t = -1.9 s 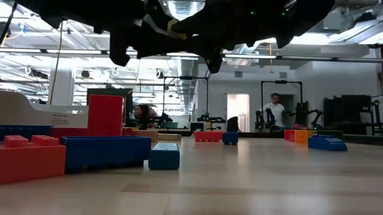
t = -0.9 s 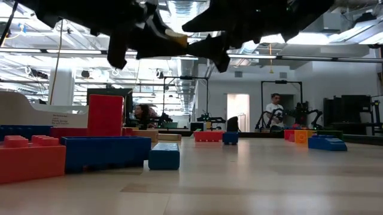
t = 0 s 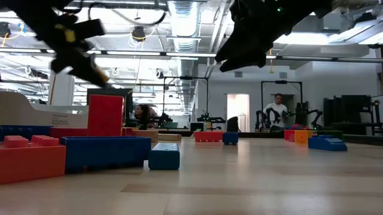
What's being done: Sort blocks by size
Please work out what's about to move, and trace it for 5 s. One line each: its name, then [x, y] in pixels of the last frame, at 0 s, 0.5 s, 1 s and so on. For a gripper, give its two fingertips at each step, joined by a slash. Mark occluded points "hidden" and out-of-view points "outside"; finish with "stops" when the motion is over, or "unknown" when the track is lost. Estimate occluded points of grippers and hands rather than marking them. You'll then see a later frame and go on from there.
small tan wooden block: [102, 75] [71, 90] hidden hidden hidden hidden hidden hidden hidden hidden hidden
yellow toy brick: hidden hidden hidden hidden hidden hidden hidden hidden hidden [128, 100] [115, 73]
robot's left gripper: [106, 85]/[105, 87] [70, 99]/[71, 99] [66, 94]/[69, 96] [119, 92]/[117, 95] [134, 115]/[126, 120] [133, 122]/[124, 125] [135, 126]/[125, 129] [134, 131]/[121, 134] [129, 133]/[121, 135] [131, 107]/[125, 108] [111, 67]/[107, 66]
robot's right gripper: [216, 59]/[221, 70] [215, 60]/[220, 70] [216, 61]/[220, 71] [212, 54]/[216, 66] [220, 78]/[223, 86] [221, 76]/[223, 85] [218, 72]/[221, 82] [219, 72]/[221, 82] [219, 72]/[221, 82] [225, 73]/[227, 83] [234, 41]/[232, 55]

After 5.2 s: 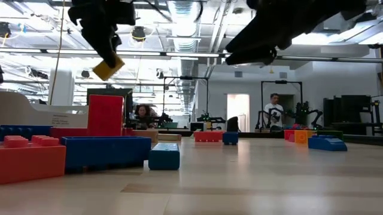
yellow toy brick: [108, 67] [139, 48] [171, 29] [192, 25] [208, 32] [223, 38] hidden hidden hidden hidden hidden
robot's left gripper: [118, 70]/[116, 68] [166, 39]/[166, 33] [181, 13]/[180, 5] [195, 19]/[195, 13] [196, 27]/[196, 21] [177, 35]/[175, 25] [159, 31]/[156, 20] [159, 32]/[156, 20] [158, 35]/[157, 24] [152, 47]/[151, 35] [149, 47]/[146, 34]
robot's right gripper: [228, 48]/[227, 61] [191, 63]/[195, 71] [176, 40]/[183, 50] [176, 36]/[182, 47] [177, 37]/[180, 43] [220, 58]/[221, 64] outside outside outside [329, 119]/[336, 113] [332, 136]/[339, 130]

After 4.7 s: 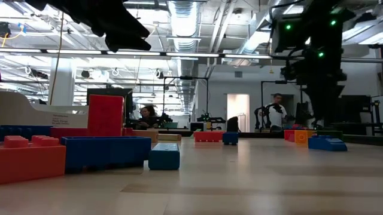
dark green toy brick: [329, 136] [329, 136] [326, 134] [277, 106] [227, 76] [195, 66] [177, 63] [178, 66] [157, 67] [97, 82] hidden
robot's left gripper: [151, 48]/[149, 36] [149, 47]/[147, 35] [149, 47]/[147, 36] [160, 62]/[154, 60] [187, 61]/[185, 57] [188, 59]/[186, 52] [186, 63]/[185, 60] [186, 62]/[186, 60] [176, 72]/[176, 71] [94, 83]/[96, 83] [50, 101]/[52, 104]
robot's right gripper: [319, 120]/[326, 115] [325, 138]/[331, 134] [330, 141]/[332, 139] [274, 108]/[276, 110] [227, 73]/[227, 78] [184, 71]/[186, 73] [175, 63]/[178, 66] [186, 64]/[189, 67] [222, 81]/[224, 84] [244, 92]/[247, 90] [237, 86]/[240, 85]

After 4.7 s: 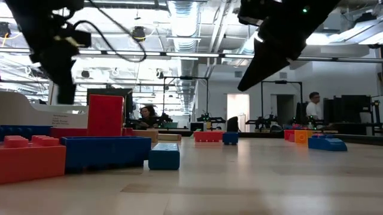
small red toy brick: [127, 133] [127, 133] [127, 133] [127, 133] [127, 133] [127, 133] [131, 130] [150, 117] [169, 103] [193, 77] [209, 48]
white box with handle slots: [39, 116] [41, 116] [43, 117] [46, 117] stops
robot's left gripper: [70, 94]/[72, 95] [46, 103]/[48, 107] [41, 102]/[42, 107] [48, 98]/[50, 103] [67, 105]/[68, 112] [107, 97]/[107, 101] [127, 127]/[123, 132] [125, 135]/[124, 137] [148, 114]/[148, 114] [189, 79]/[189, 79] [203, 53]/[203, 53]
robot's right gripper: [240, 88]/[243, 87] [233, 82]/[236, 82] [233, 80]/[236, 80] [234, 78]/[236, 79] [232, 77]/[235, 78] [233, 78]/[235, 79] [233, 77]/[235, 78] [234, 77]/[235, 78] [232, 86]/[234, 84] [224, 68]/[227, 59] [215, 47]/[222, 37]

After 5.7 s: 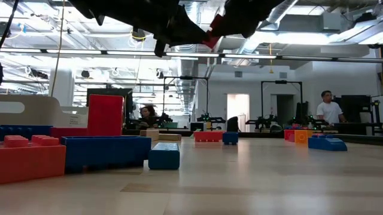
robot's left gripper: [207, 39]/[208, 38] [208, 35]/[208, 34] [202, 48]/[206, 42] [166, 77]/[168, 72] [159, 80]/[161, 77] [159, 80]/[161, 78] [159, 80]/[161, 78] [159, 81]/[160, 78] [158, 82]/[159, 80] [152, 86]/[153, 85] [149, 88]/[150, 88]
robot's right gripper: [212, 35]/[220, 25] [210, 36]/[218, 27] [209, 35]/[214, 29] [289, 61]/[284, 63] outside outside outside outside outside outside outside

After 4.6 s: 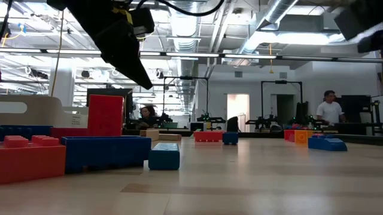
blue sloped toy brick: [327, 143] [327, 143] [327, 143] [327, 143] [327, 143] [325, 143] [316, 143] [315, 143] [313, 143] [312, 143] [309, 142]
wooden block with printed numbers: hidden hidden hidden hidden hidden [367, 148] [350, 147] [347, 146] [344, 146] [341, 146] [340, 146]
robot's left gripper: [150, 88]/[151, 87] [149, 88]/[150, 88] [151, 87]/[150, 87] [160, 86]/[158, 90] [157, 93]/[156, 98] [157, 94]/[155, 99] [156, 95]/[155, 99] [156, 95]/[156, 98] [152, 98]/[151, 102] stops
robot's right gripper: outside outside outside outside outside [376, 131]/[369, 129] [369, 130]/[347, 128] [368, 143]/[338, 136] [364, 146]/[339, 141] [369, 139]/[335, 133] [364, 146]/[329, 139]

